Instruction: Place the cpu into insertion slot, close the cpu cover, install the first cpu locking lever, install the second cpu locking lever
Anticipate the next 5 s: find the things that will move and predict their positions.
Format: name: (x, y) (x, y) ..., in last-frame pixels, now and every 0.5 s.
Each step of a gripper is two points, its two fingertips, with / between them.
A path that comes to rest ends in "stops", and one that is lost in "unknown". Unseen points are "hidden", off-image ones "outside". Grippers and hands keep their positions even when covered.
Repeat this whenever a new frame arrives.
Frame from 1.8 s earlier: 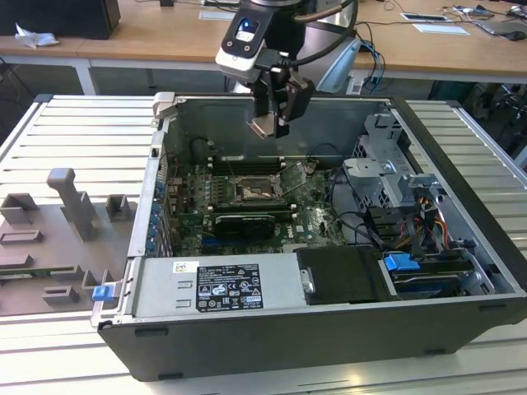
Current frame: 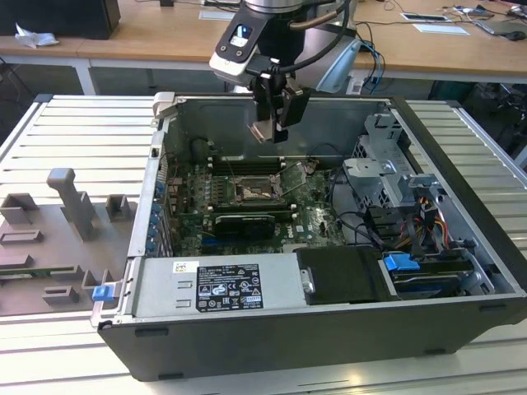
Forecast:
silver CPU chip: (266, 130) (266, 131) (266, 132) (267, 133) (267, 134) (267, 135) (267, 137) (267, 138) stops
gripper: (279, 143)/(265, 126) (278, 144)/(265, 127) (278, 145)/(266, 128) (278, 146)/(266, 128) (277, 147)/(266, 129) (277, 148)/(267, 130) (276, 150)/(268, 132) (276, 152)/(268, 134) stops

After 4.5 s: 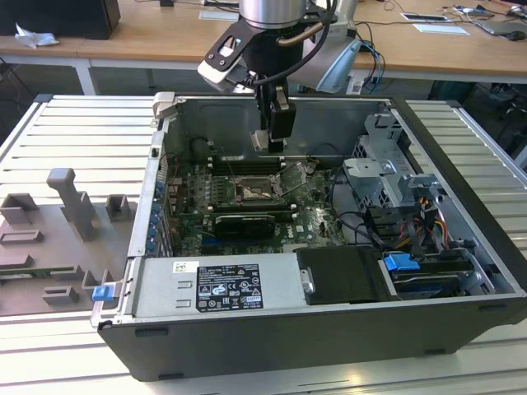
silver CPU chip: (267, 141) (267, 142) (267, 144) (266, 147) (266, 150) (266, 152) (266, 154) (266, 156) (265, 158) (265, 162) (265, 166)
gripper: (275, 154)/(268, 136) (275, 155)/(268, 136) (274, 157)/(269, 139) (274, 160)/(269, 142) (274, 163)/(268, 145) (273, 165)/(268, 147) (273, 167)/(268, 149) (273, 169)/(268, 150) (273, 170)/(268, 152) (271, 175)/(269, 156) (269, 178)/(268, 160)

